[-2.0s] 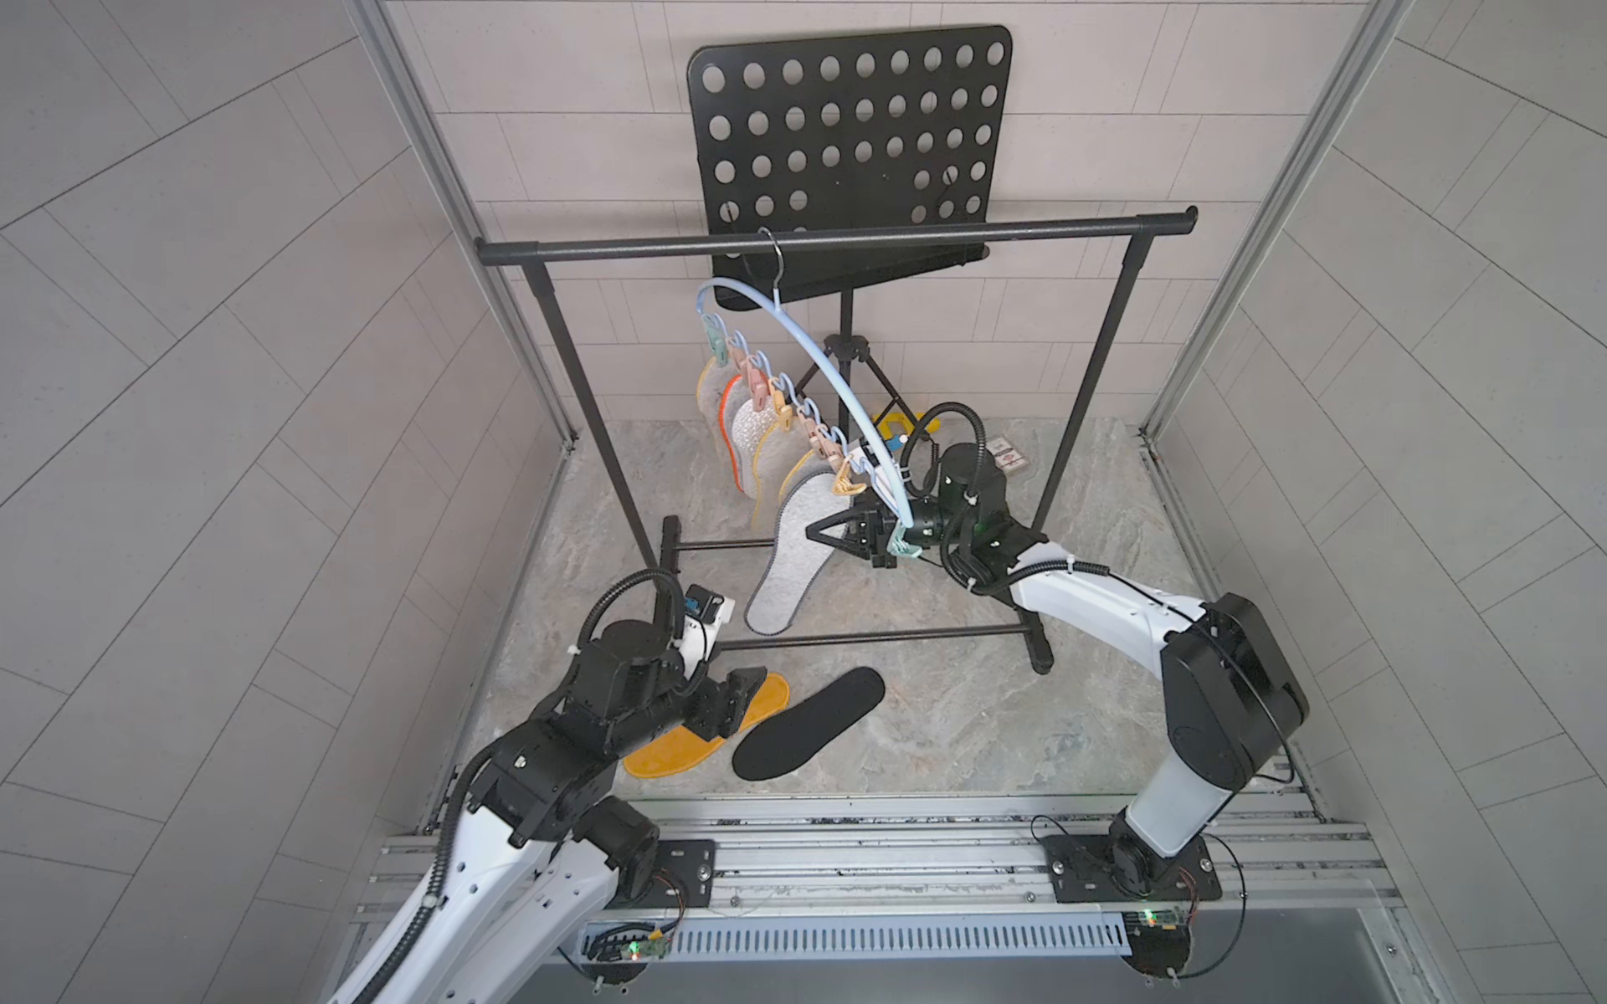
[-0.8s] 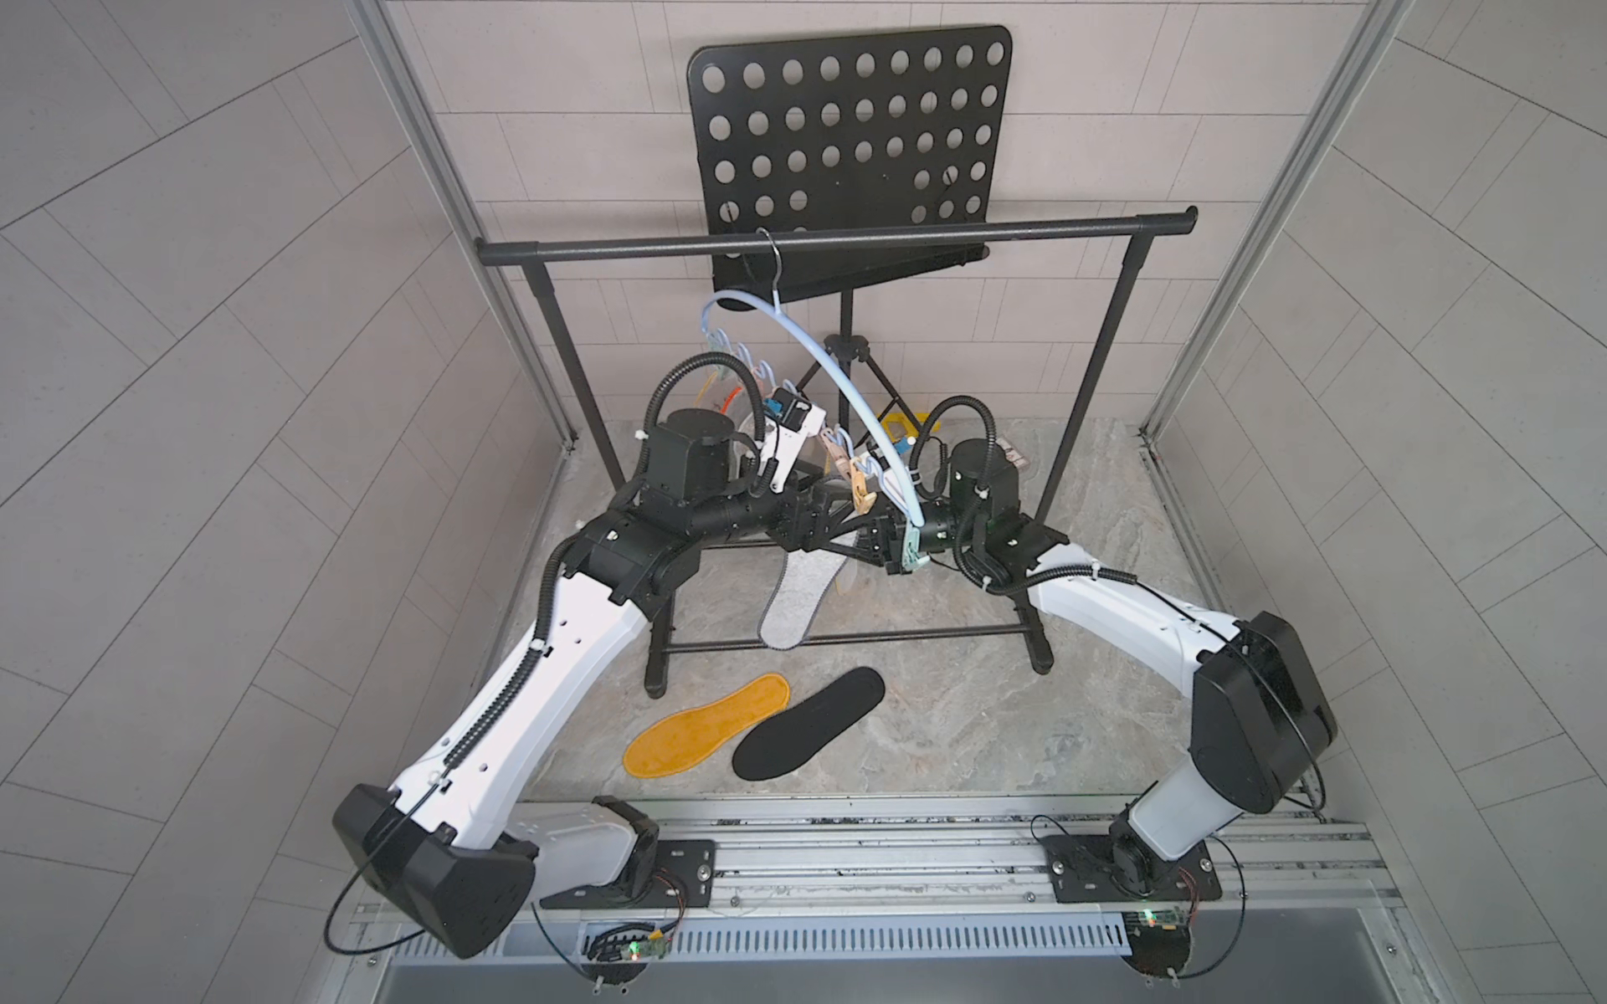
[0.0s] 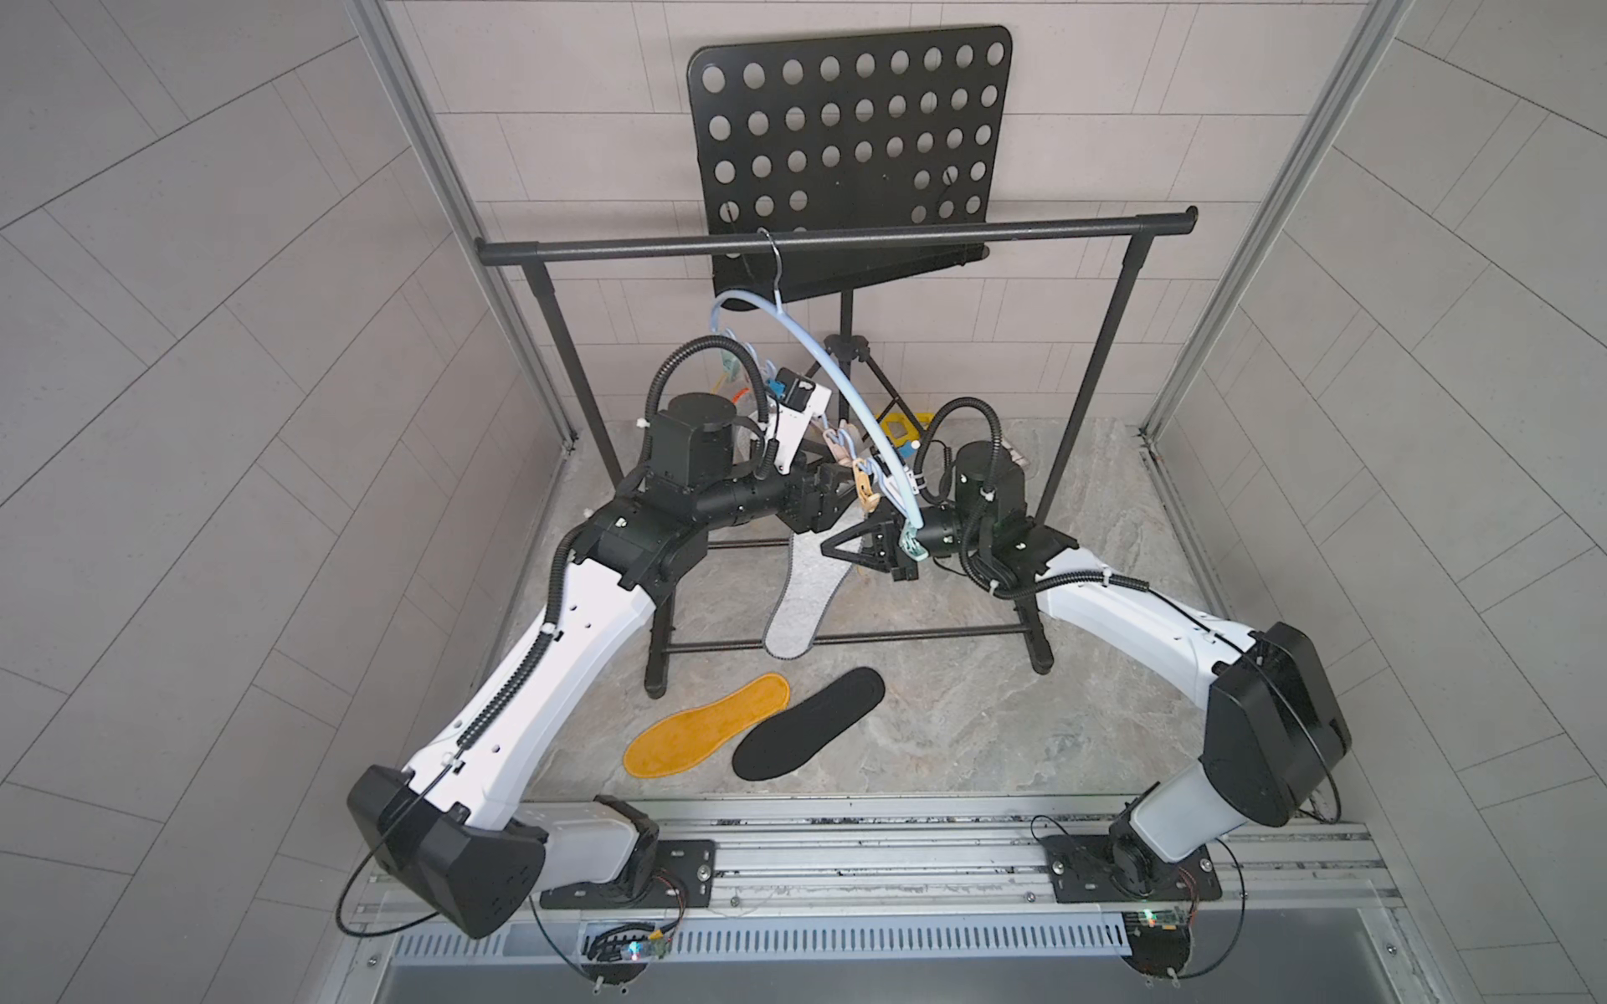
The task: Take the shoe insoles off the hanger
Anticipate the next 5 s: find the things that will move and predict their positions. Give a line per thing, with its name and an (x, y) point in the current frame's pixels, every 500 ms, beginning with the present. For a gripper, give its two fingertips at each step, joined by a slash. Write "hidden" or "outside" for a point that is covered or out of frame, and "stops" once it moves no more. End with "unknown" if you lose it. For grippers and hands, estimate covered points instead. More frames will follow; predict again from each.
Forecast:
grey and white insole: (813, 577) (813, 580) (861, 611) (942, 633) (950, 664) (935, 692) (927, 702) stops
yellow and white insole: hidden hidden hidden (808, 505) (791, 507) (771, 508) (777, 513) (770, 518) (766, 517) (791, 509) (777, 512)
right gripper: (821, 547)/(824, 552) (821, 550)/(824, 555) (863, 588)/(865, 593) (932, 621)/(937, 627) (936, 651)/(942, 660) (918, 675)/(926, 685) (905, 678)/(915, 692) (933, 671)/(946, 691) (980, 665)/(994, 687) (1003, 675)/(1015, 693) (1006, 676)/(1019, 693)

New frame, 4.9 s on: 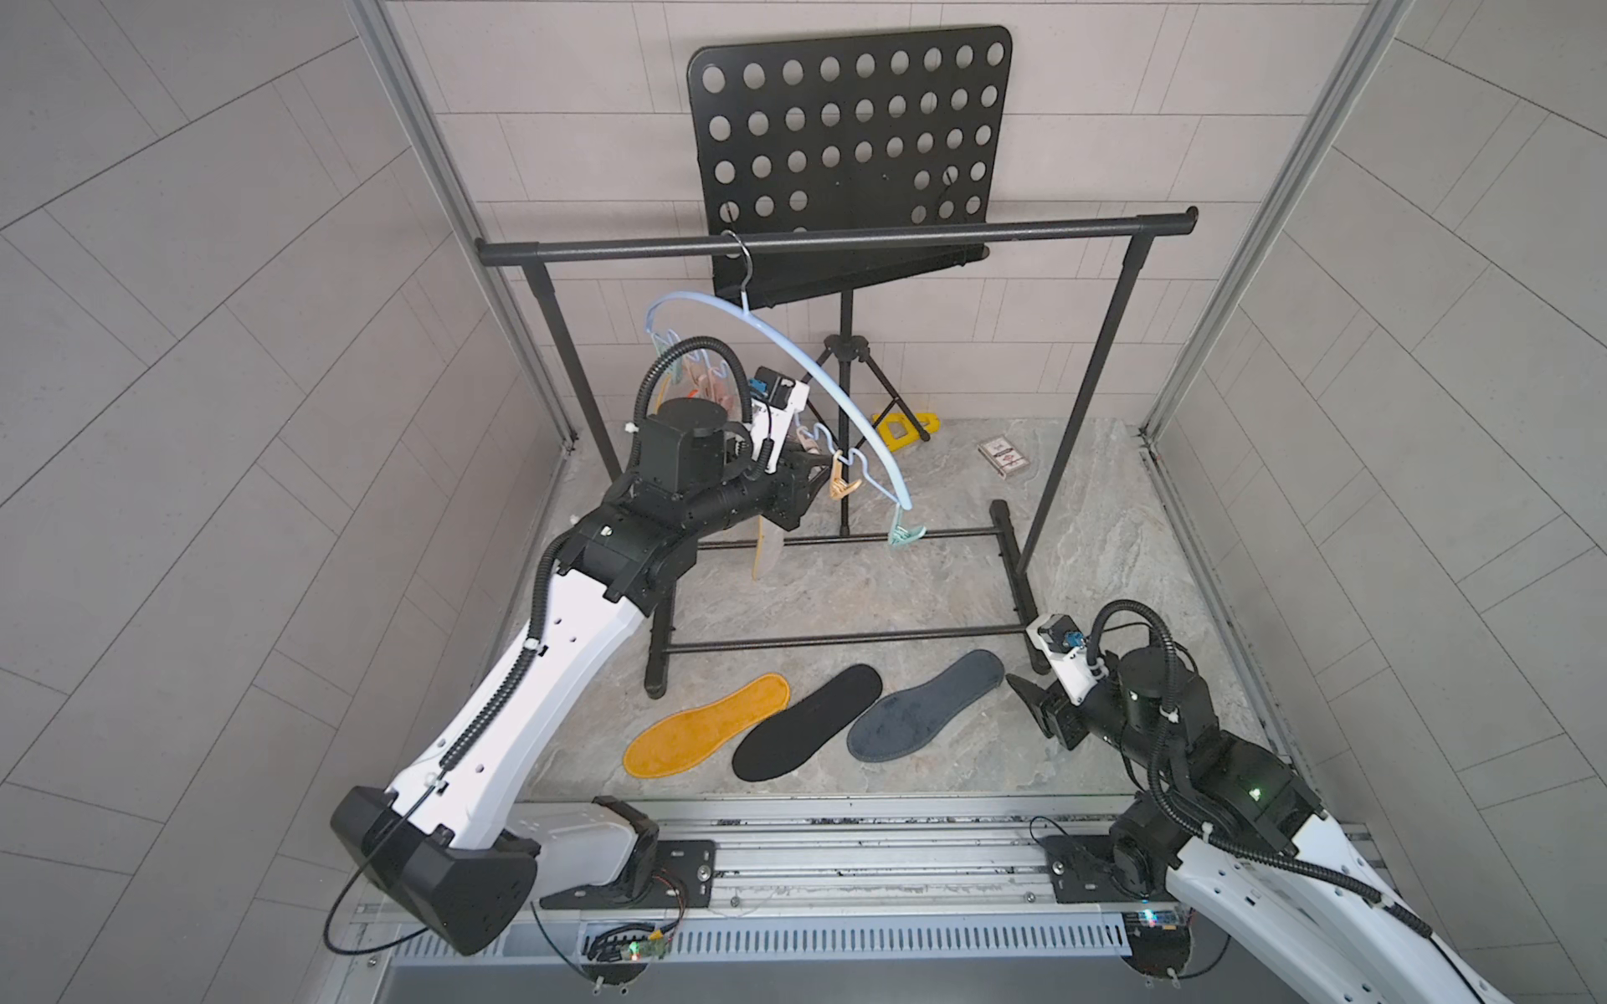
left gripper: (834, 457)/(829, 474) (831, 499)/(820, 518) (792, 586)/(775, 598) (755, 661)/(739, 670) (748, 663)/(733, 670) (748, 663)/(733, 670) (748, 663)/(733, 670) (748, 663)/(733, 670) (748, 663)/(733, 670) (748, 663)/(733, 670) (766, 597)/(751, 607)
right gripper: (1007, 675)/(1019, 693) (1004, 680)/(1017, 695) (1004, 680)/(1017, 695) (1004, 680)/(1017, 695) (1004, 680)/(1017, 695) (969, 673)/(984, 693) (854, 557)/(856, 572) (794, 512)/(801, 522) (768, 507)/(773, 520) (773, 502)/(776, 510) (788, 502)/(791, 510)

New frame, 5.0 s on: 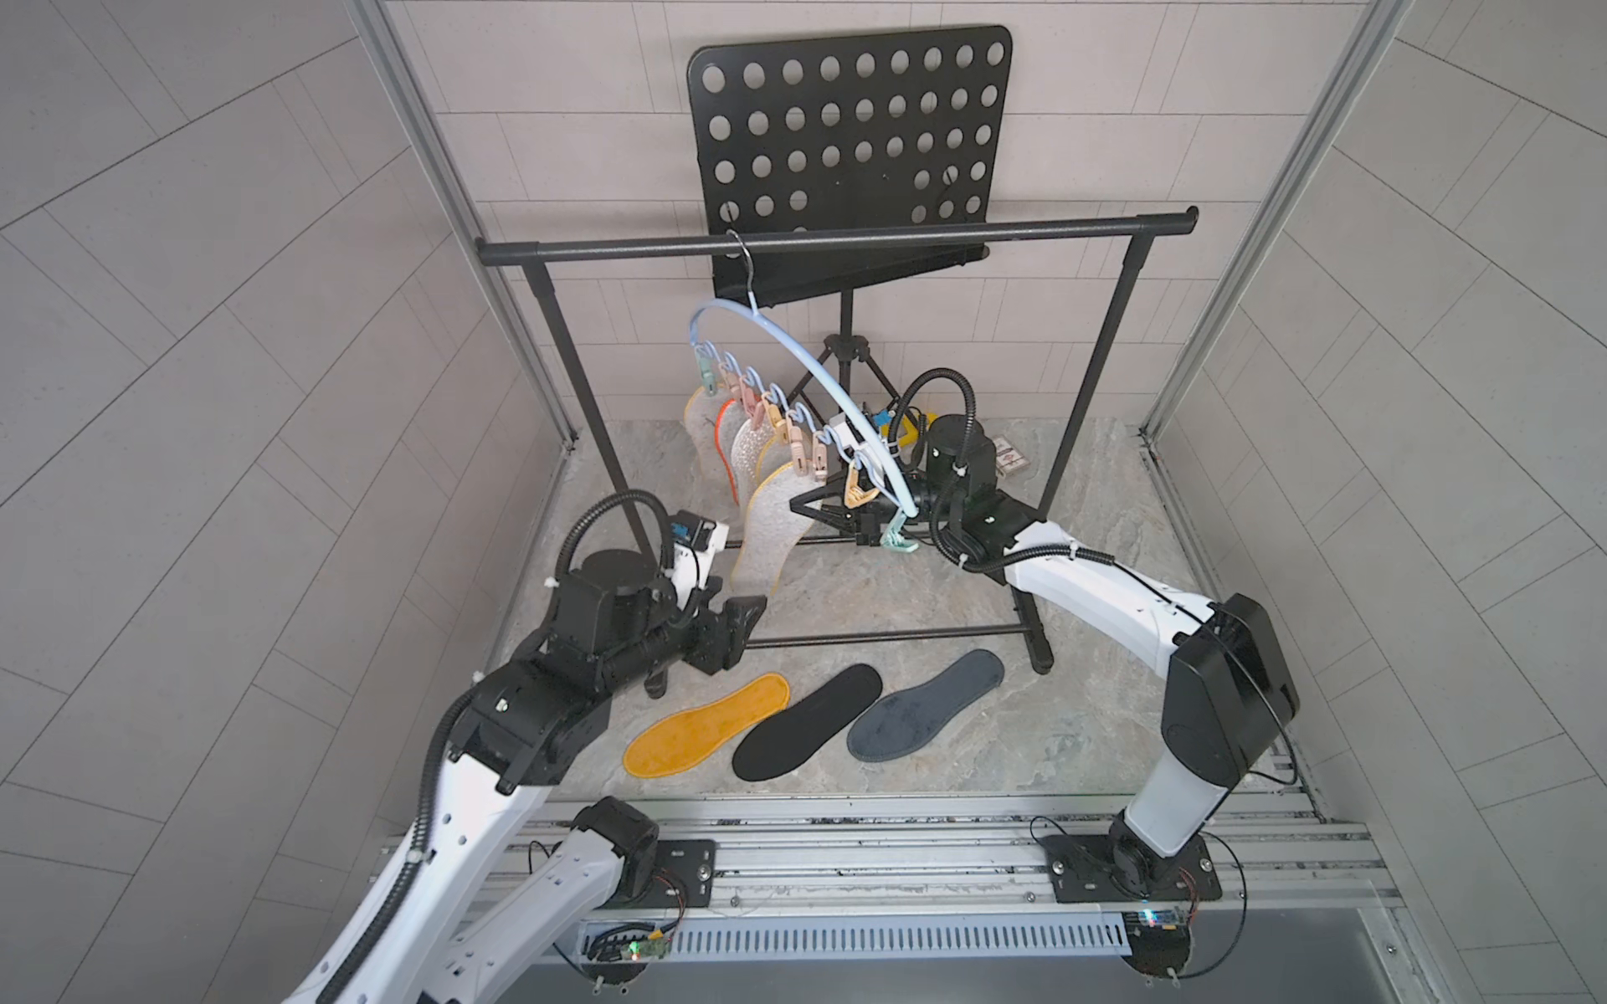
yellow and white insole: (773, 530) (782, 537) (786, 548) (788, 550) (791, 556) (818, 573) (907, 606) (1012, 653) (1029, 697) (1013, 708) (1001, 709)
left gripper: (766, 597)/(751, 607) (814, 467)/(798, 489) (823, 468)/(809, 489) (817, 471)/(813, 498) (812, 465)/(810, 488) (812, 460)/(808, 477) (808, 457)/(805, 475) stops
right gripper: (788, 502)/(791, 510) (797, 507)/(800, 514) (801, 515)/(804, 523) (804, 518)/(807, 525) (807, 523)/(810, 530) (830, 542)/(832, 550) (910, 589)/(914, 597) (1003, 647)/(1008, 655) (1017, 682)/(1022, 689) (1000, 689)/(1005, 696) (986, 691)/(991, 699)

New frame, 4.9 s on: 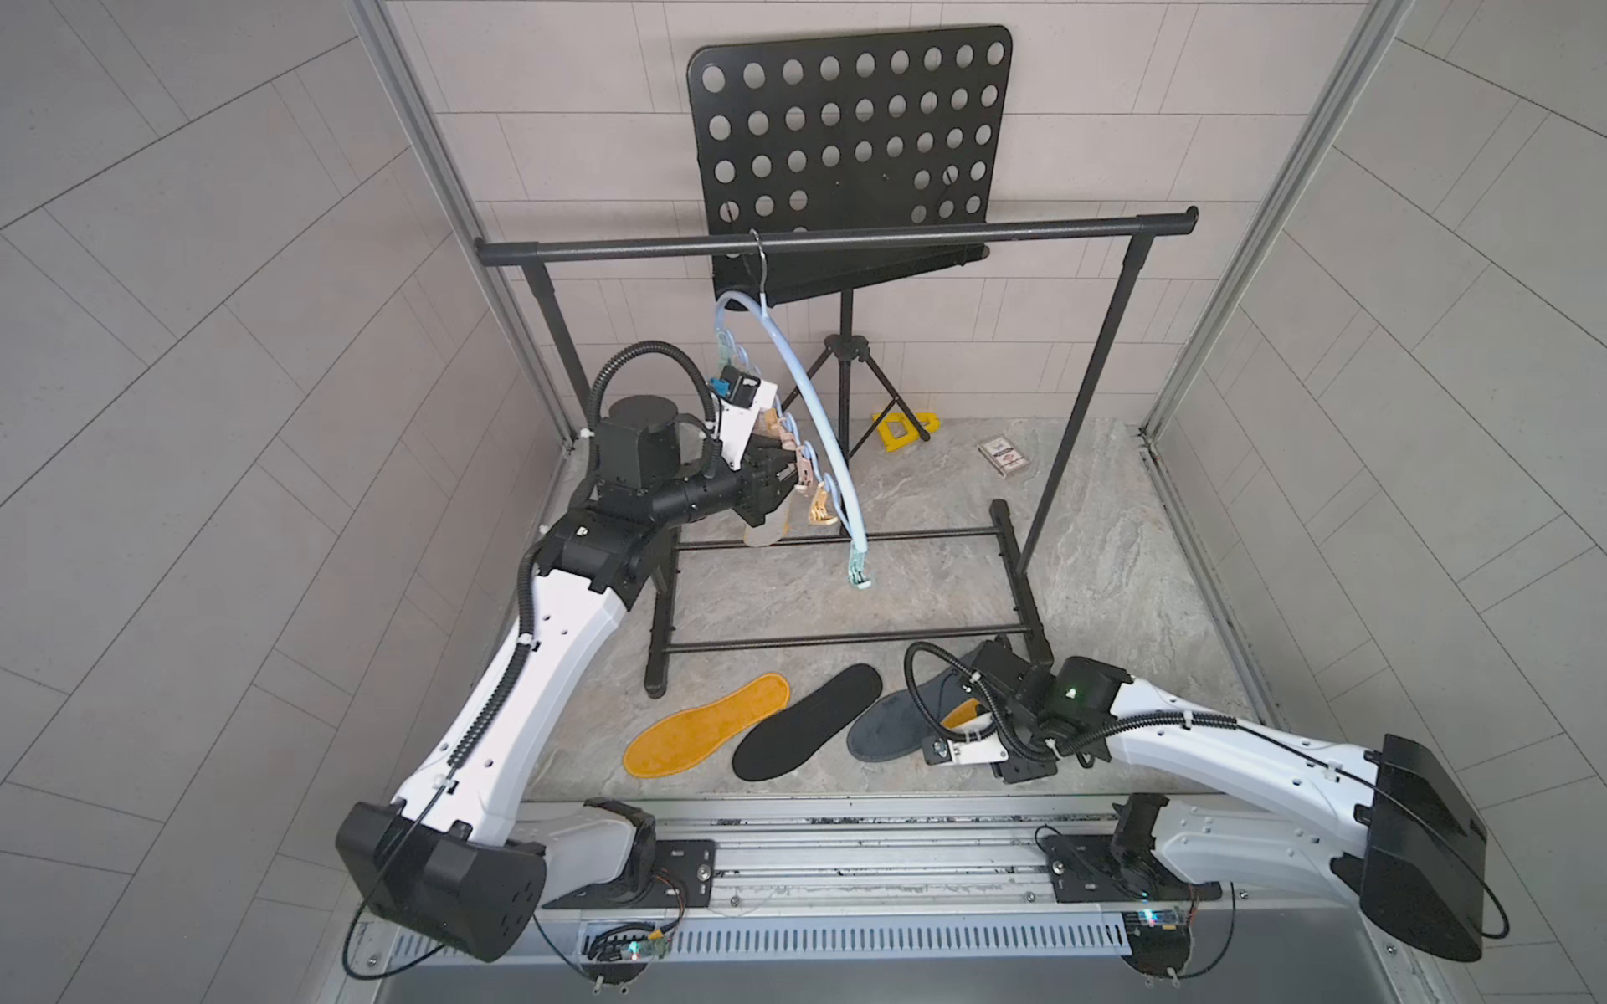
left gripper: (796, 457)/(796, 477) (796, 457)/(796, 477) (796, 457)/(796, 477) (796, 457)/(796, 477) (796, 457)/(796, 477) (796, 457)/(796, 477) (794, 455)/(794, 477) (779, 525)/(772, 540) (762, 612)/(746, 619) (754, 636)/(737, 641) (749, 644)/(733, 649)
right gripper: (987, 690)/(992, 698) (981, 694)/(988, 702) (976, 700)/(984, 708) (976, 712)/(984, 720) (982, 711)/(995, 722) (982, 675)/(999, 695) (994, 688)/(1010, 704) (992, 696)/(1008, 710) (986, 704)/(1003, 717) (941, 648)/(957, 661) (886, 576)/(901, 590)

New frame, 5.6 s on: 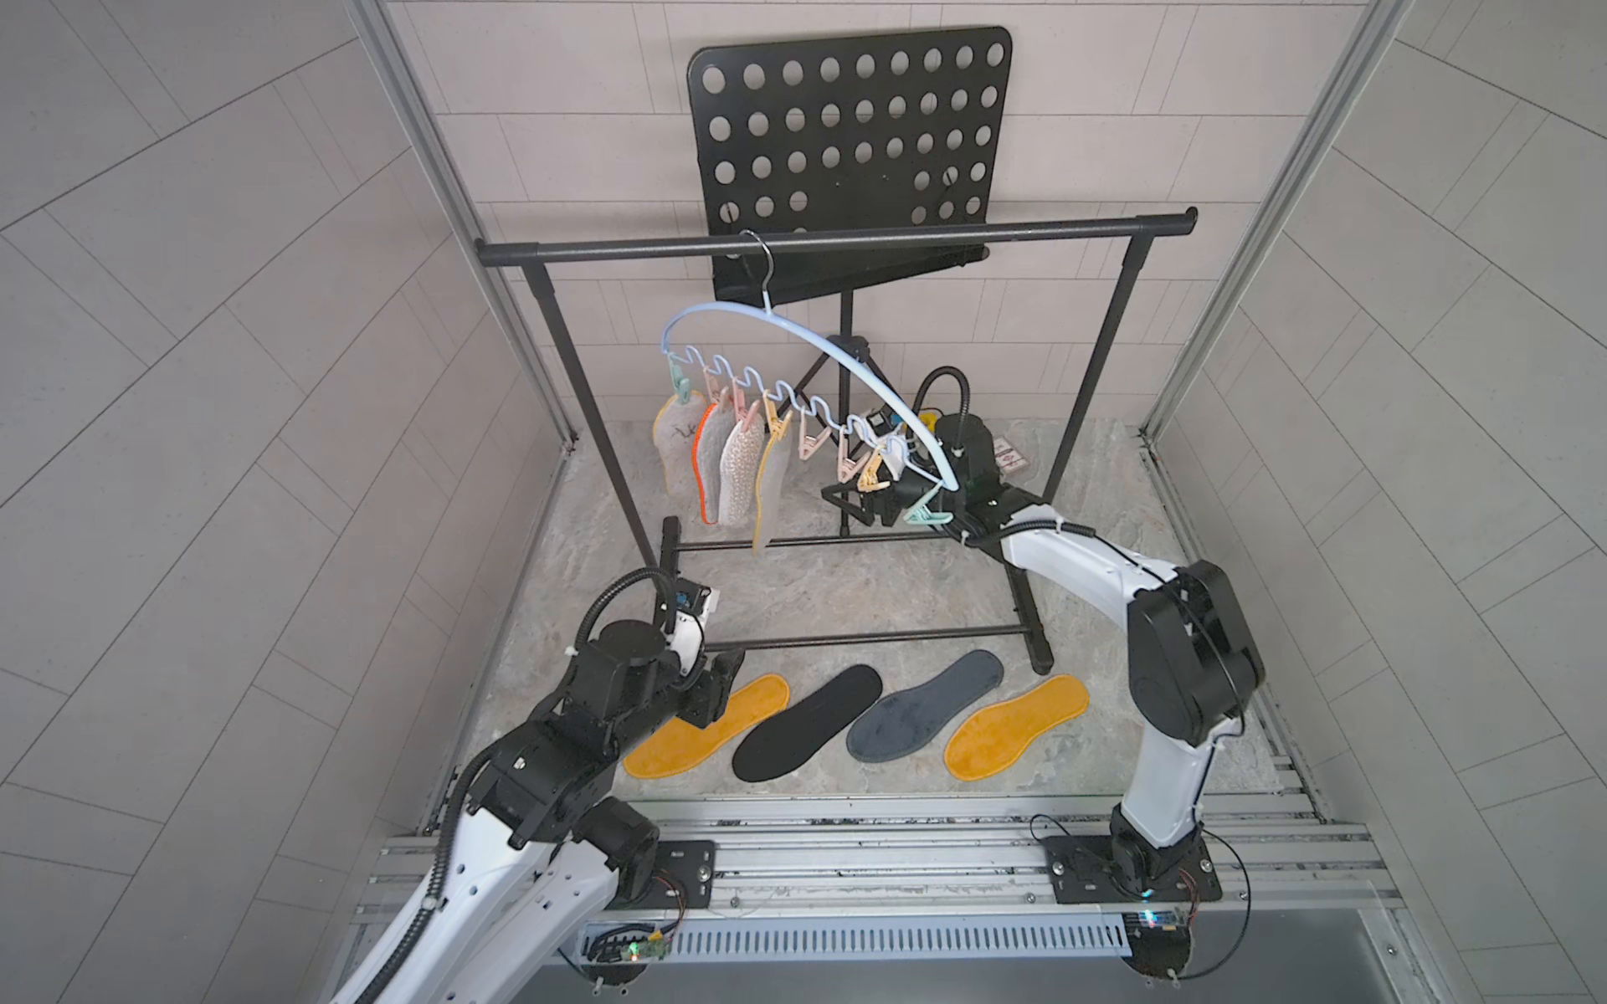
yellow and white insole: (768, 479) (773, 488) (760, 495) (761, 500) (780, 506) (801, 515) (811, 526) (812, 532) (819, 542) (865, 595) (972, 638)
left gripper: (743, 653)/(728, 658) (747, 653)/(730, 658) (749, 653)/(733, 658) (754, 652)/(736, 658) (775, 626)/(758, 634) (799, 525)/(783, 540) (816, 462)/(801, 482) (825, 449)/(812, 468) (819, 438)/(807, 455) (804, 424)/(794, 441) (794, 417)/(783, 437)
right gripper: (821, 489)/(834, 505) (792, 464)/(804, 477) (765, 484)/(770, 495) (765, 481)/(768, 488) (779, 478)/(781, 485) (797, 490)/(799, 498) (805, 503)/(808, 510) (805, 510)/(807, 515) (811, 521)/(813, 527) (857, 574)/(859, 582) (963, 612)/(966, 618)

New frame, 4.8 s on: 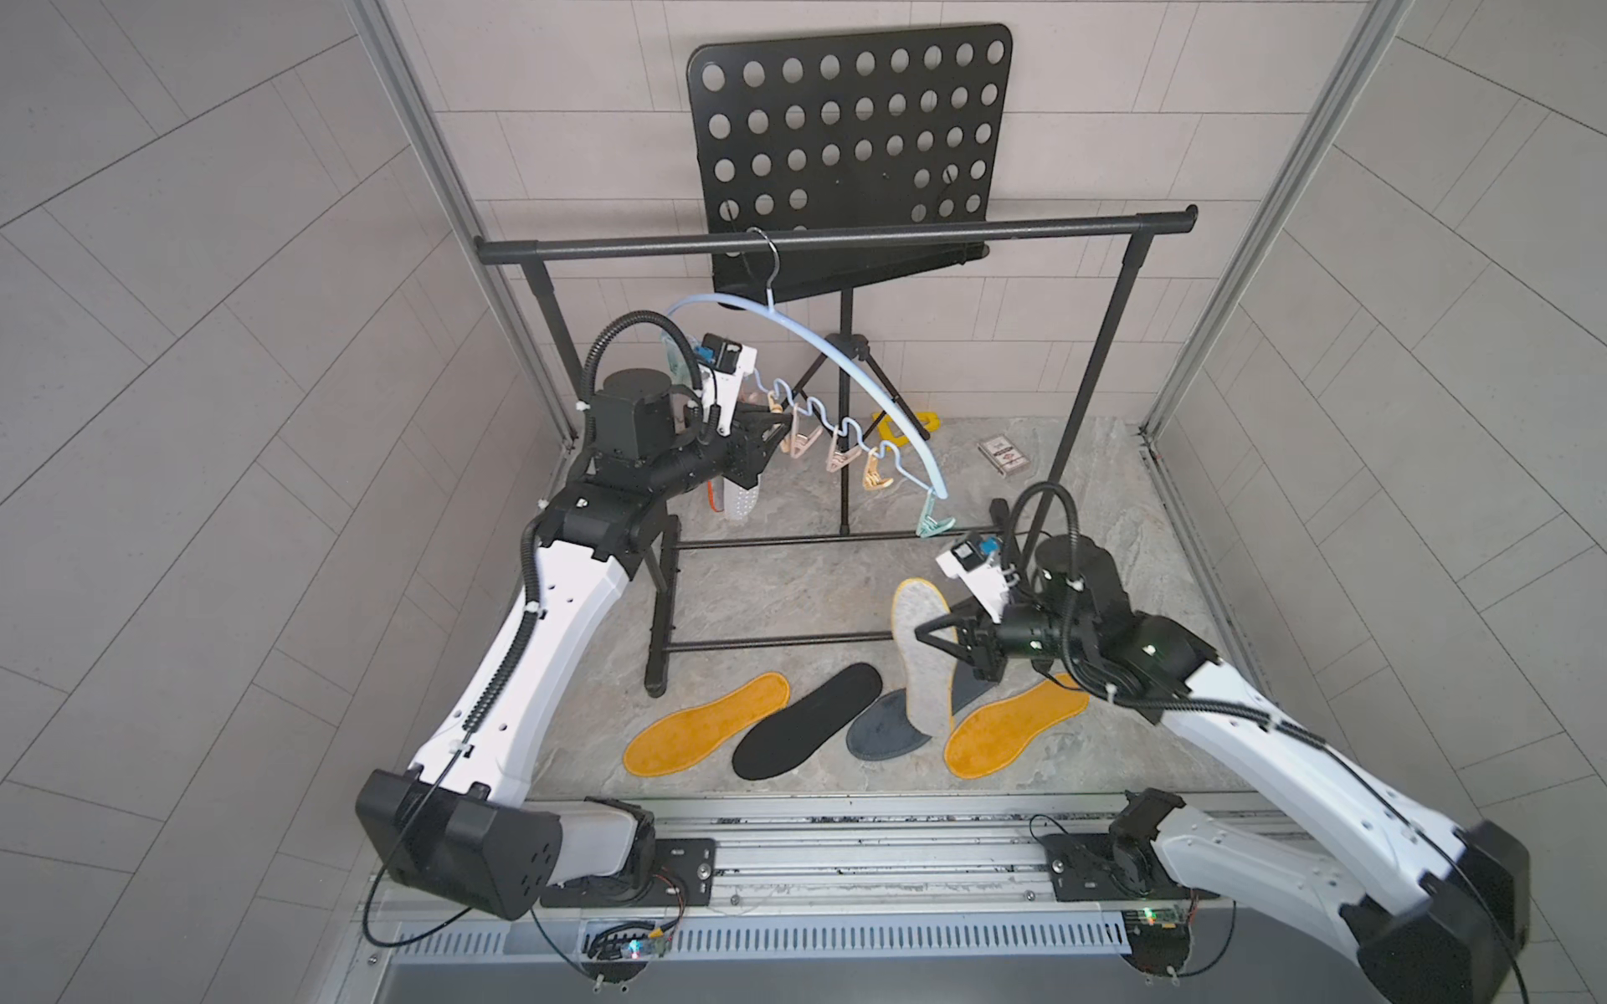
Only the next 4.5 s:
yellow and white insole: (924, 653) (1045, 617) (1120, 564) (1131, 513) (1120, 515) (1107, 519) stops
left gripper: (794, 417)/(783, 437) (794, 417)/(783, 437) (794, 417)/(783, 437) (794, 417)/(786, 437) (796, 414)/(787, 435) (798, 412)/(788, 432) (797, 412)/(788, 432) (796, 412)/(788, 432) (800, 429)/(791, 449) (791, 514)/(778, 531)
right gripper: (914, 630)/(916, 638) (1036, 585)/(1042, 589) (1106, 525)/(1113, 528) (1104, 473)/(1112, 475) (1084, 470)/(1097, 472) (1062, 467)/(1080, 470) (1084, 527)/(1101, 535) (1045, 596)/(1058, 612) (998, 641)/(1013, 661) (988, 657)/(1005, 677)

